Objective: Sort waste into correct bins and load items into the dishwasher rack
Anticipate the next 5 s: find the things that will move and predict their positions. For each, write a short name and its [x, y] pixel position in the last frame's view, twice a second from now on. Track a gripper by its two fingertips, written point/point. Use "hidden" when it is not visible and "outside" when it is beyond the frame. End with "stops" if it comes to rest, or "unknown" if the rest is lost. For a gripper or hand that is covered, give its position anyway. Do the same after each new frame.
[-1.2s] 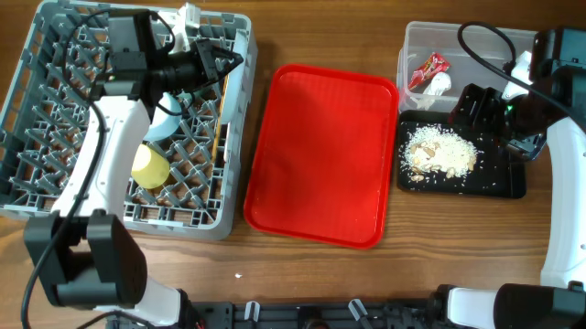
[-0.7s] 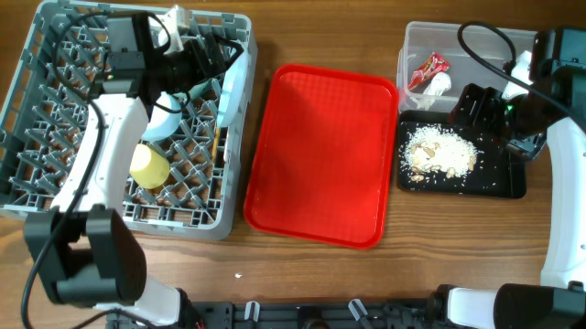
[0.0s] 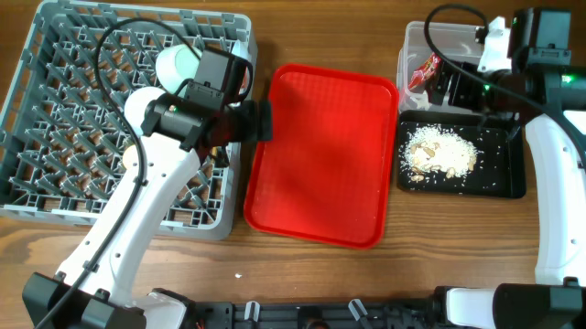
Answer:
robot's left gripper: [218, 121]/[267, 120] [202, 146]/[252, 143] [189, 172]/[239, 171] [194, 174]/[242, 172] [198, 177]/[246, 175] [199, 178]/[247, 176] [199, 178]/[247, 176] [199, 178]/[247, 176] [172, 157]/[218, 149] [150, 171]/[194, 165] [154, 174]/[202, 174]
robot's right gripper: [427, 86]/[475, 97] [431, 126]/[481, 132] [435, 156]/[487, 163] [431, 160]/[482, 167] [425, 157]/[479, 150] [413, 165]/[464, 158] [407, 171]/[456, 164] stops

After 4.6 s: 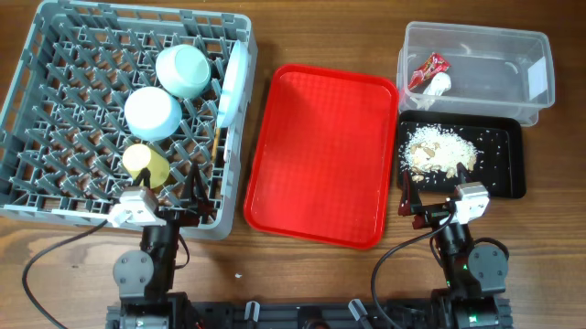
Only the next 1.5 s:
robot's left gripper: [147, 169]/[193, 166] [154, 174]/[203, 175] stops

